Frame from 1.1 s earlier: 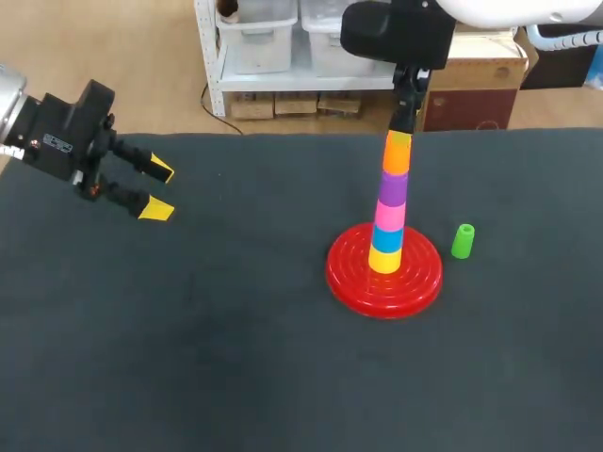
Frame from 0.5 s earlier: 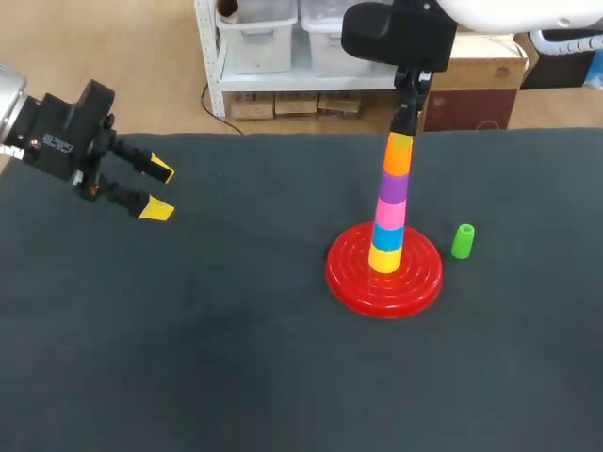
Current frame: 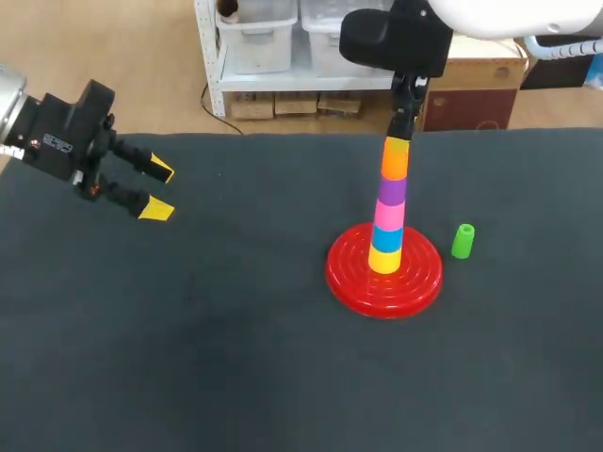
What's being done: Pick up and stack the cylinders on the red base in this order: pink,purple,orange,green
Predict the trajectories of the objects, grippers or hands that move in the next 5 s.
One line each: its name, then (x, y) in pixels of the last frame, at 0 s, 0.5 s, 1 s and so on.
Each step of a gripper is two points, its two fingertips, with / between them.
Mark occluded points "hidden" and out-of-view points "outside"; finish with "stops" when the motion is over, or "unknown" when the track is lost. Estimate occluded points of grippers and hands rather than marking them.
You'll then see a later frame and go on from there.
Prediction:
green cylinder: (463, 241) (463, 241) (463, 241) (463, 241) (463, 241) (463, 241) (461, 228) (460, 211) (454, 168) (425, 126) (410, 106)
robot's right gripper: (398, 150)/(402, 138) (392, 148)/(399, 129) (460, 174)/(496, 140) (467, 228)/(510, 200) (463, 240)/(506, 217) (458, 230)/(484, 217) (457, 235)/(477, 225) (459, 230)/(471, 225) (451, 164)/(461, 154) (420, 95)/(423, 80) (406, 98)/(407, 84)

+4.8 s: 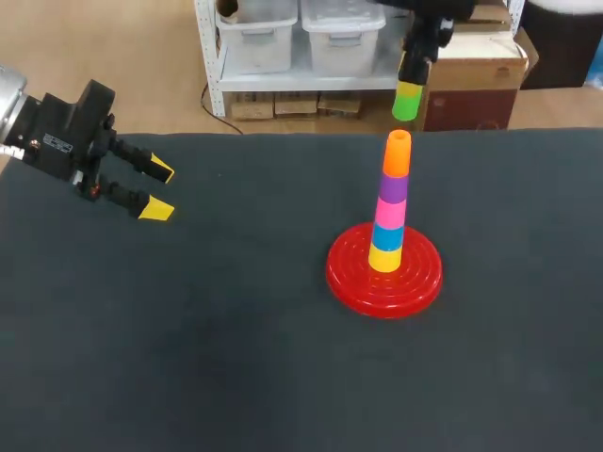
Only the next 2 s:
green cylinder: (407, 101) (414, 114) (404, 122) (403, 126) (402, 130)
robot's right gripper: (406, 92)/(408, 77) (412, 106)/(413, 91) (401, 115)/(402, 102) (398, 117)/(399, 104) (400, 124)/(401, 112)

